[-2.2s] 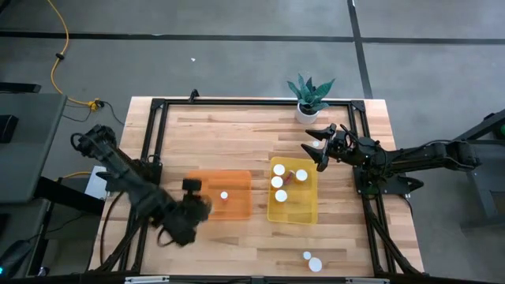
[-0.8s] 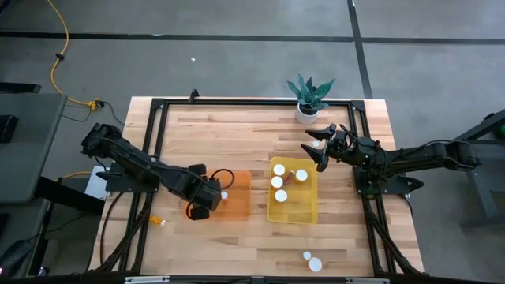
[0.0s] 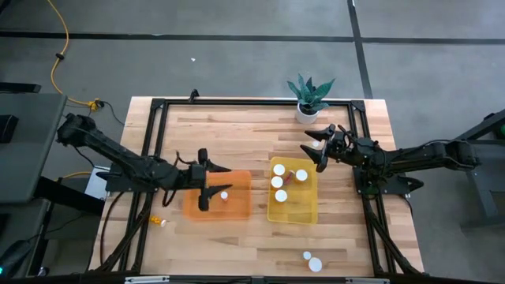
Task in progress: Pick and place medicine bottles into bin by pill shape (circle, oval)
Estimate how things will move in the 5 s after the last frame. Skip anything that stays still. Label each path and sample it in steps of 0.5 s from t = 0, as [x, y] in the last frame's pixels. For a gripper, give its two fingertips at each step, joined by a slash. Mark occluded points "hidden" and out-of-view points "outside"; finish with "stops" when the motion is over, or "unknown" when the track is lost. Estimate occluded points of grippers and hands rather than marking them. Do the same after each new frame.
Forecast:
robot's right gripper: [300, 145]/[304, 132] [301, 144]/[305, 131] [293, 188]/[294, 171] [316, 230]/[323, 213] [318, 256]/[329, 242] [314, 266]/[326, 254] [311, 272]/[323, 259] [308, 268]/[319, 255] [310, 270]/[321, 257] stops

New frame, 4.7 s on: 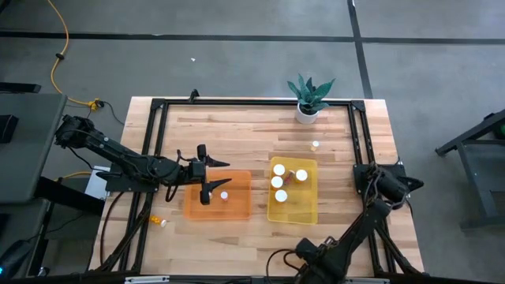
large amber pill bottle: hidden hidden [282, 229] hidden hidden hidden hidden hidden hidden [305, 196] [305, 196]
robot's right gripper: [311, 268]/[319, 258] [314, 273]/[321, 264] [291, 247]/[295, 234] [302, 205]/[305, 195] [302, 198]/[308, 189] [302, 198]/[309, 190] [301, 201]/[310, 190] [292, 200]/[301, 185] [291, 243]/[296, 227] [301, 257]/[311, 241] [303, 261]/[313, 246]

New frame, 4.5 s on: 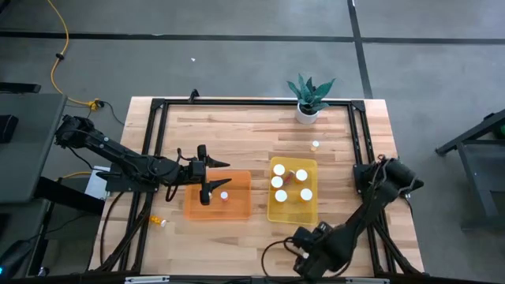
small bottle of green pills: [306, 256] hidden hidden hidden hidden [260, 214] hidden hidden [240, 207] stops
robot's left gripper: [230, 166]/[231, 179] [230, 166]/[231, 179] [230, 166]/[231, 179] [230, 166]/[231, 179] [230, 170]/[230, 184] [212, 170]/[210, 184] [208, 181]/[205, 195] [208, 177]/[205, 191] stops
robot's right gripper: [301, 257]/[311, 242] [303, 261]/[313, 246] [305, 259]/[309, 253] [305, 259]/[308, 254] [282, 240]/[283, 234] [250, 205]/[251, 200] [243, 200]/[243, 194] [240, 203]/[241, 196] [240, 201]/[241, 188] [261, 193]/[264, 181] [272, 196]/[272, 183]

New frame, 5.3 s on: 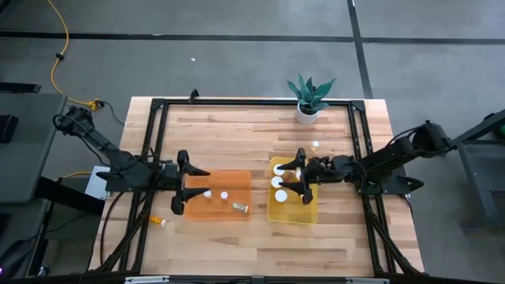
small bottle of orange pills: [158, 221] [158, 221] hidden hidden hidden hidden hidden hidden hidden [171, 227] [200, 208]
robot's left gripper: [210, 175]/[209, 189] [221, 189]/[220, 201] [179, 212]/[177, 226] [163, 216]/[162, 228] [163, 216]/[161, 228] [163, 219]/[161, 231] [163, 220]/[161, 230] [163, 220]/[161, 229] [164, 220]/[163, 226] [175, 226]/[174, 232] [206, 206]/[205, 212]

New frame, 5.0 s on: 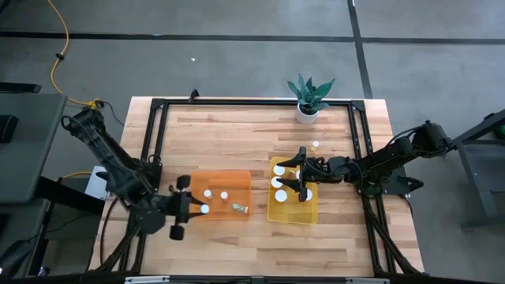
small bottle of orange pills: [200, 208] [205, 206] [211, 204] [216, 205] [220, 207] stops
robot's left gripper: [206, 206]/[205, 212] [214, 208]/[213, 214] [218, 203]/[218, 208] [218, 202]/[218, 210] [221, 198]/[219, 211] [221, 165]/[221, 179] [211, 158]/[210, 171] [207, 156]/[207, 168] [205, 158]/[205, 170] [190, 154]/[189, 167] [192, 152]/[192, 163]

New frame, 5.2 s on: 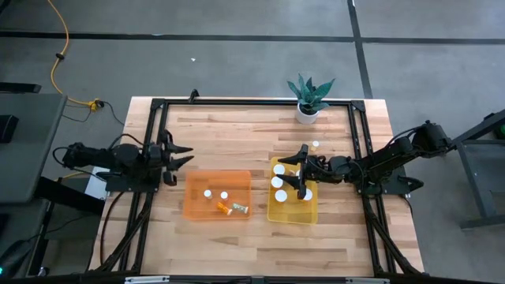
small bottle of pale yellow pills: [315, 146] hidden hidden hidden hidden hidden hidden [275, 157] [252, 182] [244, 195] [244, 196]
robot's right gripper: [277, 174]/[278, 161] [278, 151]/[288, 142] [312, 147]/[324, 146] [310, 144]/[322, 144] [311, 144]/[322, 144] [313, 143]/[321, 143] [309, 140]/[313, 139] [281, 147]/[285, 145] [248, 187]/[249, 182] [240, 198]/[240, 193] [242, 199]/[243, 192]

